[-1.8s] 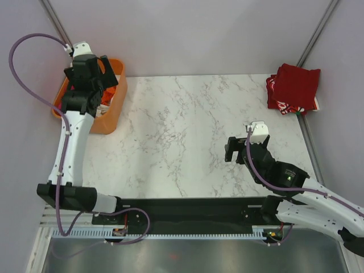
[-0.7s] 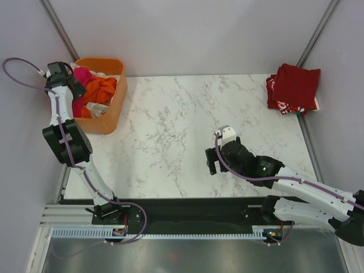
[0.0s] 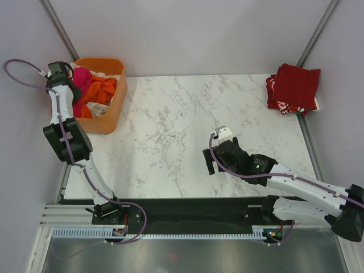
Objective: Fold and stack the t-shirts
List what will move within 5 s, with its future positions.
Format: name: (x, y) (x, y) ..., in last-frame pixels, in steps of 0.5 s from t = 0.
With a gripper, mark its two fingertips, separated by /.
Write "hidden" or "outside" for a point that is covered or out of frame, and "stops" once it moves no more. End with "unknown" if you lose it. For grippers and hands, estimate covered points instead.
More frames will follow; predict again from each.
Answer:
orange t-shirt: (99, 94) (96, 91) (92, 89) (94, 99) (97, 110) (97, 110) (97, 110) (96, 108) (88, 94) (87, 69) (138, 69)
magenta t-shirt: (81, 91) (89, 89) (96, 86) (103, 96) (105, 107) (103, 105) (101, 104) (100, 105) (103, 108) (102, 109) (98, 105)
robot's left gripper: (78, 99)/(78, 99) (93, 17)/(93, 17) (65, 8)/(65, 8) (52, 41)/(73, 30) (74, 74)/(92, 65) (89, 115)/(108, 106) (96, 130)/(112, 119) (101, 122)/(101, 122) (85, 84)/(85, 84) (69, 6)/(69, 6) outside
robot's right gripper: (207, 164)/(225, 155) (207, 162)/(225, 154) (209, 162)/(227, 155) (209, 162)/(227, 155) (208, 163)/(226, 156) (180, 160)/(196, 152) (187, 168)/(202, 161) (188, 168)/(203, 160) (189, 169)/(205, 161) (193, 169)/(210, 161) (224, 136)/(245, 139)

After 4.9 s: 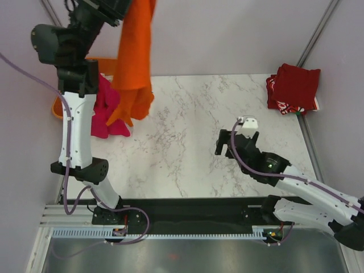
orange t-shirt: (133, 63) (173, 117) (198, 150) stops
robot's left gripper: outside (206, 96)/(217, 93) (191, 99)/(202, 95) (134, 129)/(148, 122) (118, 127)/(136, 123) (120, 123)/(138, 120) (121, 120)/(139, 117) (117, 123)/(135, 120) (124, 81)/(135, 82) (103, 96)/(125, 93) (113, 126)/(131, 127)
robot's right gripper: (217, 142)/(237, 143) (244, 129)/(266, 136) (228, 140)/(249, 143) (210, 151)/(229, 149) (202, 156)/(219, 152) (204, 157)/(222, 153) (207, 157)/(225, 153) (207, 157)/(225, 153) (206, 160)/(224, 156) stops

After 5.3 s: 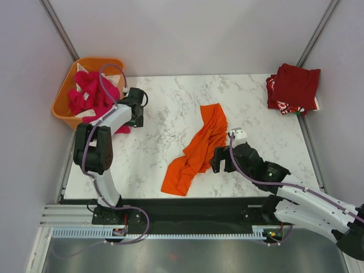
magenta t-shirt: (98, 105) (98, 105) (98, 105) (99, 104) (99, 102) (95, 96) stops
robot's left gripper: (116, 125)/(133, 126) (104, 97)/(104, 97) (98, 125)/(118, 121) (101, 128)/(107, 126) (97, 113)/(97, 113) (73, 52)/(77, 50) (83, 83)/(102, 74) (136, 163)/(150, 158) (155, 189)/(169, 184) (166, 188)/(166, 187) (164, 183)/(164, 183)
robot's right gripper: (209, 161)/(227, 157) (210, 162)/(228, 158) (210, 162)/(227, 157) (210, 163)/(228, 158) (209, 166)/(227, 160) (207, 169)/(224, 163) (206, 167)/(223, 161) (206, 159)/(224, 155) (213, 159)/(232, 155) (215, 161)/(234, 157) (203, 131)/(223, 130)

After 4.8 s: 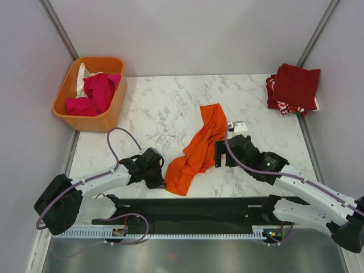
orange t-shirt: (198, 150) (198, 150) (198, 150) (198, 150) (199, 143) (203, 139) (204, 135) (208, 157) (202, 159) (206, 145) (208, 137)
robot's left gripper: (166, 186)/(166, 186) (162, 184)/(162, 184) (160, 185)/(160, 185) (160, 186)/(160, 186) (161, 178)/(161, 178) (154, 166)/(154, 166) (119, 120)/(119, 120) (91, 118)/(91, 118) (81, 95)/(81, 95) (140, 89)/(156, 90) (124, 102)/(144, 101)
robot's right gripper: (214, 157)/(234, 154) (194, 113)/(212, 113) (189, 134)/(202, 131) (200, 130)/(200, 130) (205, 99)/(205, 99) (243, 120)/(243, 120) (295, 95)/(295, 95) (324, 132)/(324, 132) (326, 105)/(326, 105) (251, 114)/(270, 121) (251, 114)/(271, 121)

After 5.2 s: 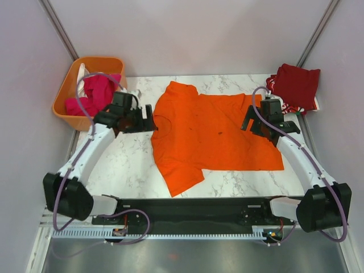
orange t-shirt: (208, 135) (208, 135) (206, 136) (200, 136) (198, 136) (198, 136) (198, 136) (198, 136) stops
robot's left gripper: (139, 130)/(156, 128) (161, 146)/(177, 144) (152, 145)/(166, 140) (143, 144)/(158, 137) (149, 174)/(166, 170) (148, 194)/(163, 190) (151, 194)/(157, 193) (157, 193)/(157, 193) (167, 178)/(167, 178) (167, 174)/(167, 174) (167, 174)/(167, 174)
robot's right gripper: (244, 126)/(262, 132) (240, 137)/(258, 141) (238, 138)/(256, 143) (239, 137)/(257, 142) (248, 136)/(267, 143) (248, 137)/(267, 144) (250, 140)/(268, 148) (248, 151)/(265, 161) (264, 154)/(278, 169) (259, 170)/(265, 181) (263, 170)/(265, 173)

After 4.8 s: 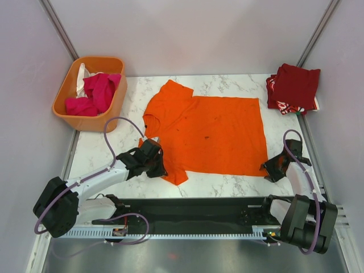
orange t-shirt: (200, 134) (200, 133) (201, 132) (201, 125) (201, 121) stops
robot's left gripper: (167, 174)/(167, 174) (164, 172)/(164, 172) (153, 168)/(153, 168) (156, 142)/(156, 142) (158, 117)/(158, 117) (162, 106)/(162, 106) (153, 106)/(168, 105) (135, 123)/(151, 123) (136, 140)/(150, 141) (135, 141)/(146, 141) (143, 141)/(143, 141)
robot's right gripper: (260, 169)/(265, 177) (264, 170)/(264, 170) (263, 164)/(263, 164) (267, 146)/(267, 146) (265, 134)/(265, 134) (263, 128)/(263, 128) (256, 122)/(265, 135) (260, 117)/(273, 129) (254, 140)/(267, 151) (254, 143)/(266, 155) (260, 143)/(266, 150)

